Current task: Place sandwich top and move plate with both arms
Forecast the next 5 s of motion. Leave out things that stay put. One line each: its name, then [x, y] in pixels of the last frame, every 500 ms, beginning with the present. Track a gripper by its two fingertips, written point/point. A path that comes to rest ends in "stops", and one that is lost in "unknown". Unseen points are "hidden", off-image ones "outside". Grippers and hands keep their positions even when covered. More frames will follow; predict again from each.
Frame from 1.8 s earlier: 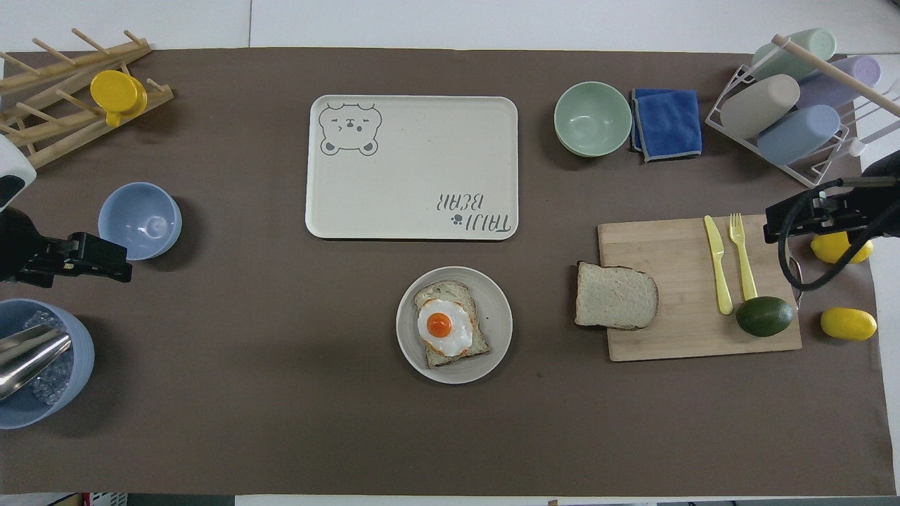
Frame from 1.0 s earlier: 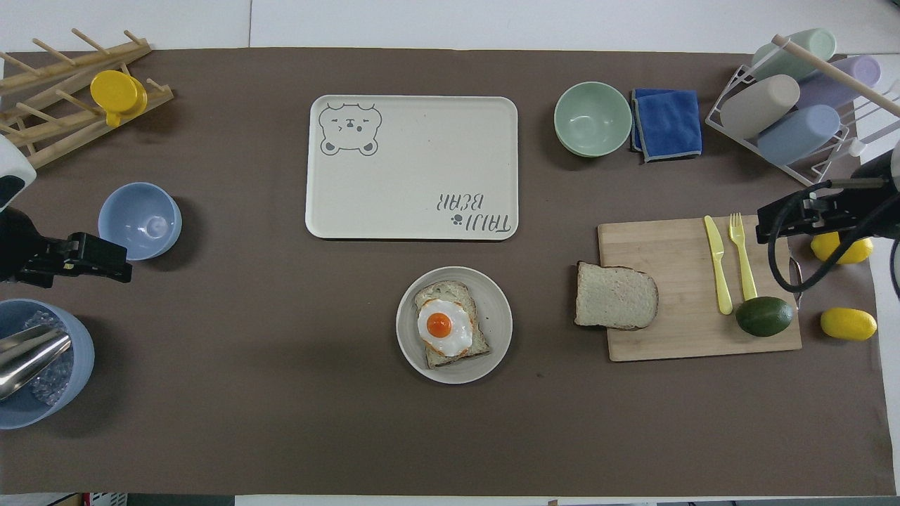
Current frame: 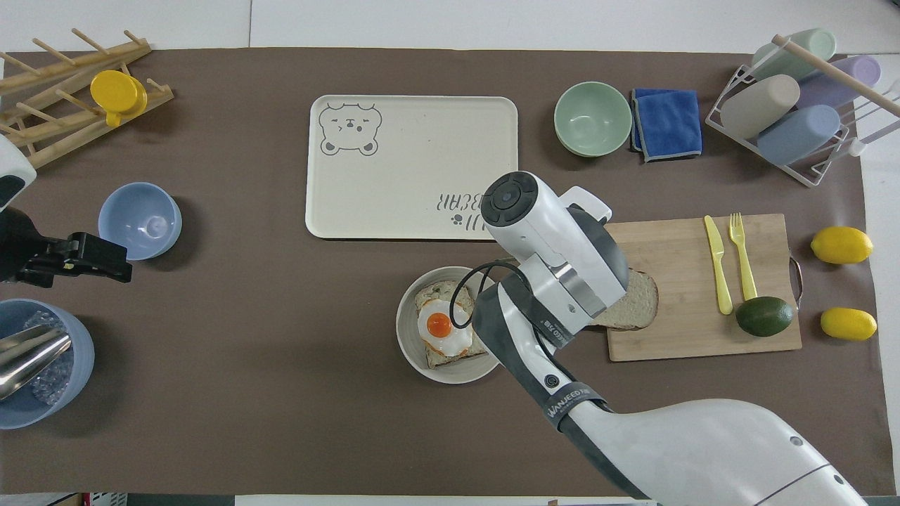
plain bread slice: [616, 297] [616, 297] [616, 297] [616, 297] [620, 296] [624, 295] [568, 297] [484, 317] [454, 331] [451, 336] [450, 339]
robot's left gripper: [122, 272]/[47, 278] [122, 272]/[47, 278] [122, 272]/[47, 278] [122, 272]/[47, 278] [122, 272]/[47, 278] [122, 270]/[47, 276] [122, 269]/[47, 275] [122, 259]/[47, 265] [122, 258]/[47, 264] [136, 257]/[64, 263] [230, 260]/[166, 267]
robot's right gripper: [606, 279]/[554, 283] [612, 287]/[561, 292] [612, 294]/[565, 299] [615, 298]/[571, 303] [618, 300]/[577, 305] [599, 304]/[589, 305] [567, 302]/[562, 303] [469, 328]/[465, 329] [439, 341]/[434, 342] [432, 345]/[403, 353] [549, 277]/[480, 278]

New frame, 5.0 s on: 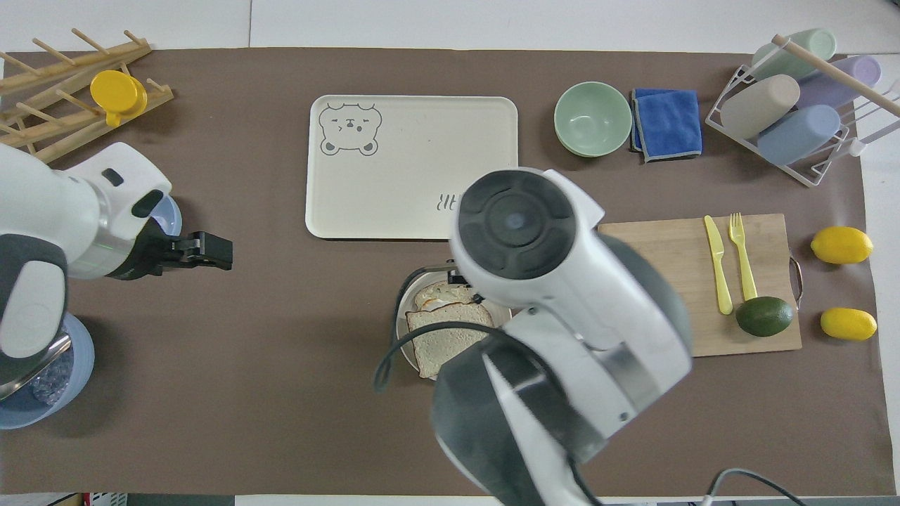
plain bread slice: [450, 339] [450, 339] [450, 339] [451, 339] [452, 339] [453, 339] [455, 336] [448, 312] [426, 239] [410, 176] [409, 172]
round white plate: [454, 325] [454, 325] [454, 325] [454, 325] [454, 325] [454, 324] [453, 321] [446, 298] [426, 228] [411, 167] [406, 162]
bread slice with fried egg: [450, 325] [450, 325] [450, 325] [450, 325] [451, 325] [451, 323] [451, 319] [442, 296] [421, 225] [407, 166] [404, 162]
robot's left gripper: [223, 259]/[158, 265] [369, 302]/[317, 307] [388, 308]/[353, 313] [402, 315]/[370, 319] [408, 320]/[382, 323] [405, 322]/[388, 324] [399, 323]/[398, 323] [395, 310]/[393, 310] [360, 235]/[359, 236] [354, 178]/[352, 179] [354, 170]/[348, 172]
robot's right gripper: [537, 279]/[470, 281] [774, 248]/[696, 239] [808, 246]/[730, 242] [816, 244]/[738, 243] [832, 244]/[753, 241] [865, 234]/[787, 230] [875, 228]/[797, 226] [872, 226]/[793, 224] [872, 225]/[793, 224] [871, 223]/[792, 221] [861, 222]/[782, 222]

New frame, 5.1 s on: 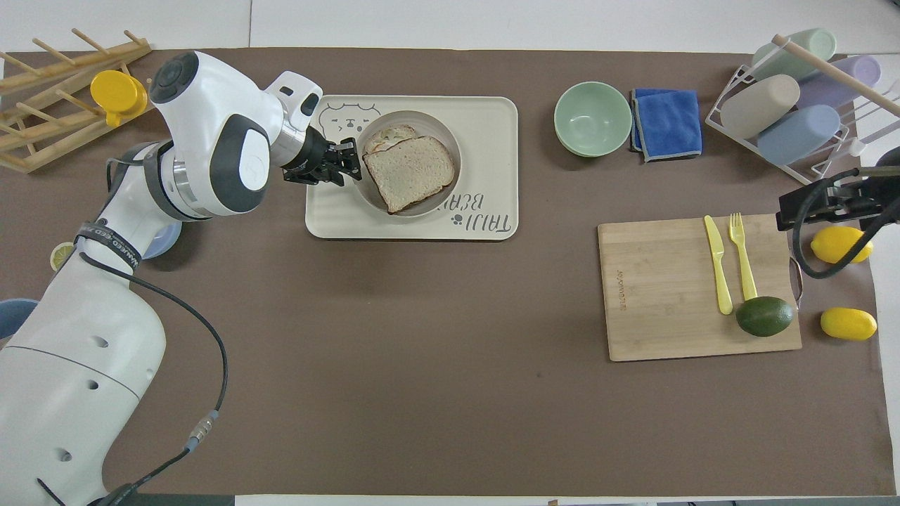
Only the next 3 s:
robot's left gripper: [356, 171]/[342, 176] [294, 126]/[250, 147] [202, 150]/[139, 165] [129, 234]/[53, 251] [149, 277]/[74, 291] [147, 246]/[72, 259] [139, 245]/[63, 258]

